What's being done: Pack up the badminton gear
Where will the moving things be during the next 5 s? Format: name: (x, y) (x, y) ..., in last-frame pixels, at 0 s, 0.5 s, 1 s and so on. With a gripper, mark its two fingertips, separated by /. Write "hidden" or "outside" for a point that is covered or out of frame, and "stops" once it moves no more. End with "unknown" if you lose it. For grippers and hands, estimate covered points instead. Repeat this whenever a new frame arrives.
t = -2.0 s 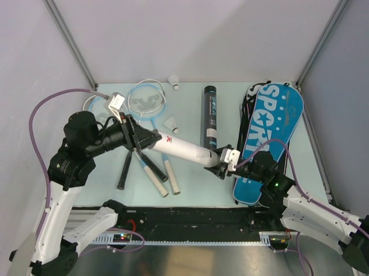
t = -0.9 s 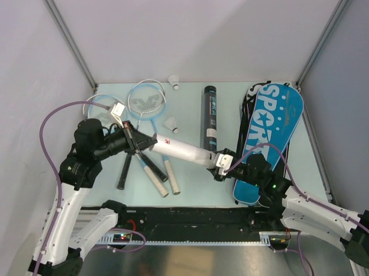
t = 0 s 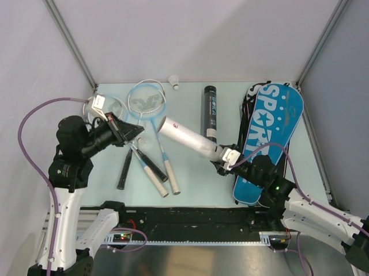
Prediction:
white shuttlecock tube: (198, 144) (229, 125) (247, 123) (246, 124) (245, 125) (243, 125) (243, 126) (242, 126) (242, 126) (239, 126) (229, 131)
clear round lid: (141, 141) (146, 138) hidden (186, 153) stops
robot's left gripper: (143, 127)/(143, 127) (152, 130)/(152, 130) (178, 142)/(178, 142) (187, 147)/(190, 147) (166, 136)/(183, 132) (137, 148)/(144, 135) (140, 149)/(143, 138) (140, 149)/(141, 137) (141, 146)/(142, 139) (143, 140)/(143, 140) (146, 126)/(146, 126)
robot's right gripper: (212, 159)/(219, 145) (229, 141)/(243, 133) (241, 139)/(256, 133) (240, 141)/(255, 135) (239, 141)/(254, 135) (238, 142)/(253, 135) (238, 142)/(253, 136) (238, 142)/(252, 136) (238, 142)/(252, 135) (238, 141)/(252, 135) (230, 144)/(243, 137)

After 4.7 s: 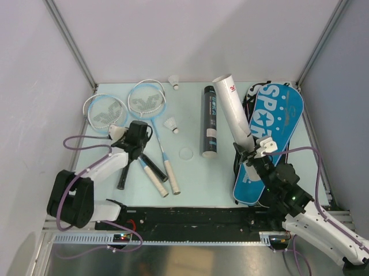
white shuttlecock tube: (238, 126) (222, 134) (210, 147) (205, 155) (206, 157) (206, 160) stops
white shuttlecock: hidden (151, 117) (150, 122) (154, 147) (151, 153) (152, 157) (158, 161) (161, 164) (160, 163) (160, 161) (160, 159)
robot's left gripper: (143, 136)/(143, 136) (155, 122)/(155, 122) (150, 129)/(150, 129) (156, 152)/(156, 152) (143, 159)/(143, 159) (151, 161)/(151, 161) (158, 161)/(158, 161) (164, 158)/(164, 158) (161, 154)/(166, 156) (158, 149)/(162, 152) (156, 153)/(159, 155)
robot's right gripper: (235, 142)/(249, 135) (222, 149)/(234, 139) (217, 159)/(226, 148) (214, 162)/(222, 149) (215, 161)/(222, 148) (213, 166)/(219, 153) stops

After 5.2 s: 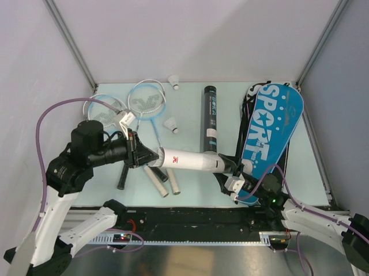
white shuttlecock tube: (205, 162) (205, 162) (205, 161) (205, 158) (220, 144) (226, 141) (224, 141) (223, 141) (219, 144) (208, 150) (203, 154)
white shuttlecock: (171, 125) (171, 125) (171, 125) (171, 125) (171, 125) (171, 125) (171, 125) (171, 126) (166, 114) (156, 109) (162, 125)
robot's left gripper: (158, 154)/(159, 155) (161, 157)/(161, 157) (167, 157)/(167, 157) (156, 142)/(165, 146) (136, 116)/(155, 116) (152, 110)/(164, 108) (164, 116)/(173, 114) (173, 123)/(173, 123) (167, 102)/(167, 102) (153, 102)/(153, 102) (161, 124)/(161, 124)
robot's right gripper: (211, 167)/(218, 155) (211, 168)/(218, 155) (211, 167)/(217, 154) (211, 165)/(219, 152) (222, 154)/(234, 143) (225, 155)/(238, 145) (224, 156)/(236, 146) (224, 156)/(237, 145) (222, 158)/(233, 147) (216, 166)/(226, 155) (213, 169)/(221, 156)

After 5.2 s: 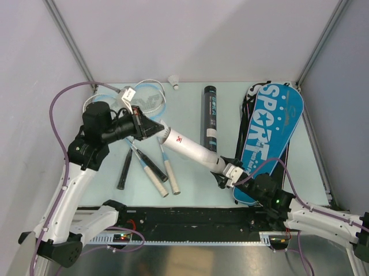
white shuttlecock tube: (201, 155) (201, 155) (203, 153) (206, 151) (215, 147) (223, 143) (232, 139) (240, 135) (246, 133) (249, 132) (249, 131)
robot's left gripper: (164, 127)/(164, 127) (170, 135)/(170, 135) (173, 136)/(175, 136) (160, 116)/(172, 120) (149, 90)/(165, 86) (157, 83)/(170, 75) (162, 84)/(171, 74) (172, 87)/(178, 76) (173, 92)/(177, 83) (174, 88)/(175, 82) (174, 87)/(174, 87)
robot's right gripper: (211, 170)/(220, 157) (209, 169)/(218, 156) (209, 169)/(217, 156) (212, 166)/(222, 154) (218, 165)/(228, 153) (222, 160)/(234, 149) (226, 156)/(238, 145) (234, 153)/(248, 143) (239, 152)/(253, 142) stops

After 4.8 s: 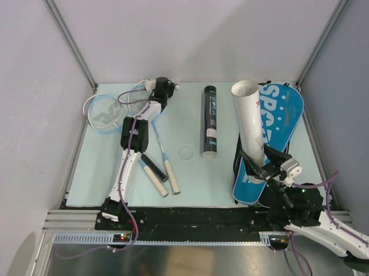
white shuttlecock tube: (250, 131) (248, 132) (247, 132) (245, 133) (243, 134) (241, 135) (241, 136) (233, 140) (216, 150) (203, 157) (202, 159)
white shuttlecock: (175, 82) (178, 93) (179, 112) (178, 125) (176, 132) (175, 133) (175, 135) (170, 130) (162, 118) (156, 112) (156, 133)
robot's left gripper: (173, 86)/(173, 84) (175, 92)/(175, 92) (178, 110)/(178, 110) (166, 130)/(171, 123) (157, 117)/(167, 113) (169, 121)/(178, 119) (173, 127)/(179, 126) (176, 128)/(176, 128) (164, 101)/(164, 101) (151, 108)/(151, 108) (152, 133)/(152, 133)
robot's right gripper: (242, 150)/(257, 141) (240, 150)/(255, 141) (240, 151)/(254, 141) (239, 151)/(254, 142) (237, 154)/(250, 143) (235, 155)/(249, 144) (235, 155)/(248, 144) (234, 156)/(247, 145) (217, 164)/(227, 151) (214, 173)/(221, 158) (216, 173)/(223, 159)

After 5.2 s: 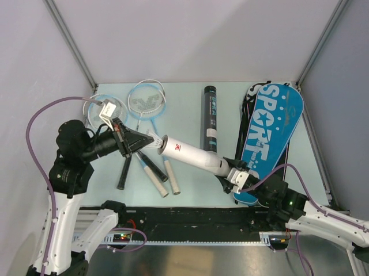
white shuttlecock tube: (202, 159) (201, 160) (198, 160) (198, 160) (208, 154) (219, 148) (232, 141) (252, 135) stops
robot's left gripper: (154, 137)/(154, 137) (158, 144)/(158, 144) (162, 148)/(162, 148) (162, 147)/(163, 148) (158, 140)/(161, 144) (149, 130)/(156, 136) (155, 139)/(165, 139) (179, 143)/(189, 146) (186, 153)/(194, 156) (188, 157)/(194, 159) (189, 157)/(191, 158)
robot's right gripper: (215, 172)/(222, 158) (210, 170)/(217, 156) (206, 170)/(213, 156) (205, 169)/(212, 155) (209, 168)/(217, 154) (216, 169)/(225, 156) (230, 159)/(243, 149) (245, 152)/(259, 145) stops

